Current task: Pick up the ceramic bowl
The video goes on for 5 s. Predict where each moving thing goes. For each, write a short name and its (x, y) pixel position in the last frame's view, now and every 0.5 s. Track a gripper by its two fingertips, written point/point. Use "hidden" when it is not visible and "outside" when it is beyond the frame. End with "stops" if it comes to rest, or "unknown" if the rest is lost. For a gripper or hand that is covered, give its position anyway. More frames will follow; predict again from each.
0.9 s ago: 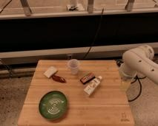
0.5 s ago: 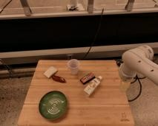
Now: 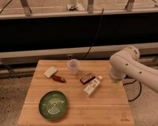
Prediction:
robot's right gripper: (114, 92)/(108, 74) (109, 92)/(102, 74) (104, 93)/(94, 77) (98, 94)/(86, 79) (91, 95)/(77, 83) (87, 98)/(72, 87) (83, 101)/(68, 91) (81, 103)/(64, 95) (78, 105)/(61, 98) (77, 107)/(60, 101) (77, 108)/(60, 102)

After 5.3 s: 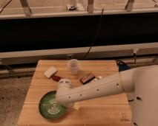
green ceramic bowl: (53, 106) (53, 106) (53, 106) (53, 106) (54, 106) (56, 105) (57, 105) (57, 103) (58, 102) (58, 101) (59, 99)
robot's right gripper: (77, 109)/(60, 103) (77, 110)/(60, 104) (77, 110)/(60, 105) (77, 111)/(61, 106) (74, 110)/(63, 107) (70, 109)/(68, 108) (69, 109)/(68, 108) (70, 107)/(69, 107) (71, 105)/(69, 104) (71, 102)/(70, 102) (71, 101)/(70, 100)

